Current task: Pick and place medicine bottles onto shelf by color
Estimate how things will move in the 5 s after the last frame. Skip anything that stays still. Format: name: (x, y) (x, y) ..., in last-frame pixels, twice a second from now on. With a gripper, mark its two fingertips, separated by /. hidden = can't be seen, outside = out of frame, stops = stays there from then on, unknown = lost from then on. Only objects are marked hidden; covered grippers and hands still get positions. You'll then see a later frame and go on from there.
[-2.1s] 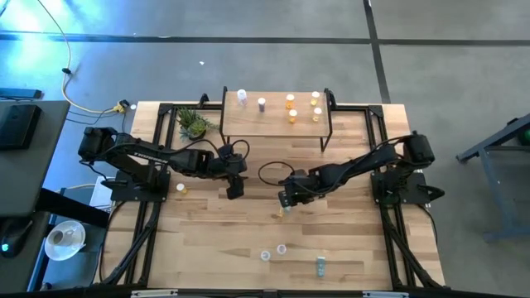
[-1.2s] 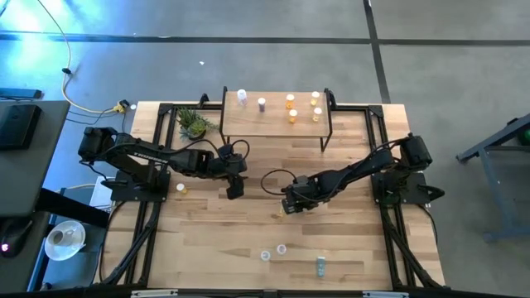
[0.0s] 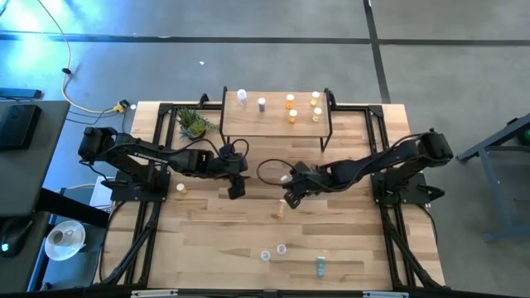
teal medicine bottle: (287, 180) (283, 169) (276, 166) (271, 164) (271, 164) (270, 163) (270, 162) (268, 152) (261, 131) (254, 108) hidden
robot's left gripper: (247, 167)/(249, 176) (256, 161)/(259, 172) (267, 160)/(269, 173) (271, 157)/(273, 169) (272, 156)/(273, 167) (272, 158)/(273, 165) (272, 158)/(273, 165) (270, 150)/(272, 156) (263, 123)/(265, 129) (255, 103)/(258, 108) (263, 106)/(265, 111)
robot's right gripper: (287, 188)/(290, 186) (286, 175)/(288, 171) (277, 170)/(278, 165) (273, 167)/(274, 162) (273, 167)/(274, 162) (273, 167)/(274, 162) (273, 167)/(275, 160) (275, 166)/(279, 154) (288, 149)/(294, 138) stops

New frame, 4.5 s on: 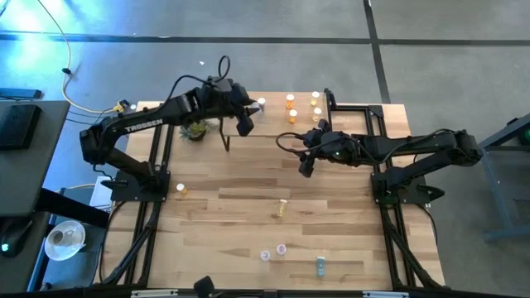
teal medicine bottle: (254, 108) hidden hidden hidden hidden hidden hidden (261, 118) stops
robot's left gripper: (255, 103)/(258, 108) (263, 106)/(265, 111) (264, 113)/(266, 118) (263, 114)/(265, 119) (262, 112)/(264, 118) (260, 111)/(264, 119) (257, 104)/(261, 112) (240, 110)/(243, 120) (234, 145)/(236, 154) (245, 177)/(245, 187) (254, 204)/(251, 216)

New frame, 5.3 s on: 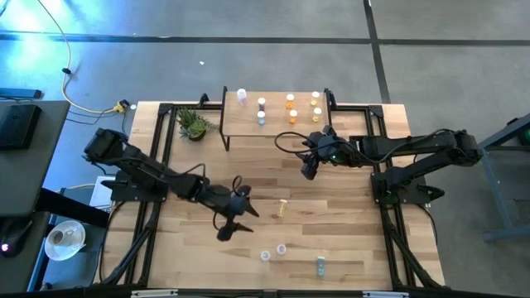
translucent white medicine bottle: (265, 256) (265, 256) (265, 256) (265, 256) (265, 256) (266, 255) (267, 254) (266, 253) (263, 245) (253, 225) (243, 178)
robot's left gripper: (259, 217)/(253, 231) (266, 237)/(259, 250) (267, 251)/(259, 264) (269, 252)/(262, 265) (271, 248)/(264, 262) (270, 249)/(265, 260) (269, 251)/(265, 258) (269, 250)/(265, 257) (267, 240)/(263, 247) (256, 222)/(254, 230) (245, 175)/(244, 184)

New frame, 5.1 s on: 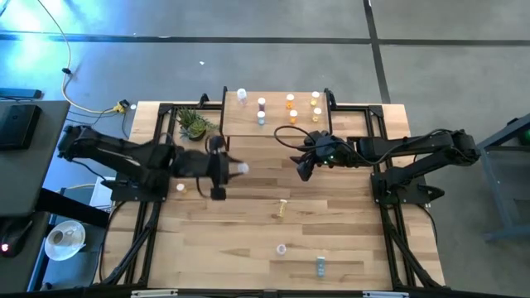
translucent white medicine bottle: (241, 168) (237, 126) (238, 109) stops
robot's left gripper: (243, 164)/(244, 173) (238, 121)/(240, 128) (238, 104)/(241, 110) (240, 105)/(243, 111) (239, 106)/(243, 112) (238, 100)/(244, 108) (224, 98)/(230, 108) (229, 132)/(232, 142) (234, 154)/(234, 165) stops
robot's right gripper: (291, 157)/(297, 149) (290, 161)/(296, 152) (290, 161)/(296, 152) (290, 160)/(296, 151) (290, 160)/(296, 151) (290, 160)/(296, 151) (284, 161)/(288, 151) (284, 169)/(290, 161) (278, 189)/(284, 183) (275, 188)/(284, 181) (279, 199)/(289, 194)

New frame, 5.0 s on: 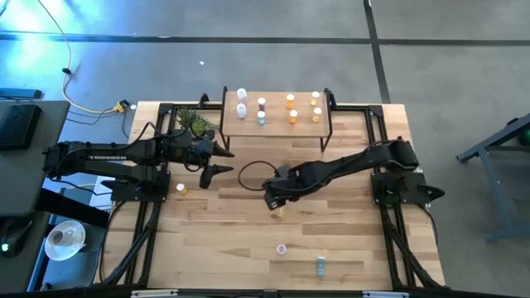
yellow medicine bottle: (282, 208) (282, 208) (283, 208) (285, 209) hidden hidden hidden hidden hidden hidden (252, 152)
robot's left gripper: (234, 157)/(234, 168) (232, 159)/(232, 170) (232, 160)/(231, 171) (231, 160)/(231, 172) (231, 160)/(231, 172) (231, 160)/(231, 171) (231, 160)/(231, 171) (238, 151)/(237, 163) (245, 150)/(243, 162) (251, 149)/(249, 163) (263, 147)/(261, 161)
robot's right gripper: (279, 199)/(289, 194) (278, 202)/(289, 199) (279, 205)/(290, 203) (281, 205)/(288, 204) (275, 200)/(280, 198) (272, 178)/(277, 174) (280, 161)/(285, 158) (283, 146)/(289, 142) (261, 152)/(264, 146) (249, 158)/(251, 151) (247, 155)/(249, 148)

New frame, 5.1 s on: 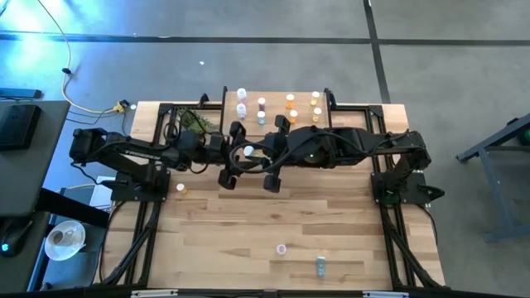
yellow medicine bottle: (252, 152) (252, 152) (252, 152) (254, 154) (259, 160) (264, 166) (267, 170) hidden hidden hidden hidden
robot's left gripper: (263, 148)/(261, 162) (263, 145)/(260, 161) (262, 147)/(260, 158) (263, 151)/(262, 157) (268, 154)/(267, 160) (268, 160)/(267, 166) (270, 177)/(269, 182) (276, 180)/(275, 186) (277, 178)/(277, 184) (277, 178)/(277, 183) (278, 173)/(277, 184)
robot's right gripper: (247, 155)/(249, 147) (247, 155)/(249, 147) (247, 155)/(249, 147) (249, 156)/(251, 148) (261, 165)/(265, 151) (278, 168)/(282, 155) (274, 179)/(277, 166) (273, 185)/(275, 172) (271, 184)/(273, 172) (271, 181)/(272, 174) (271, 179)/(273, 172)

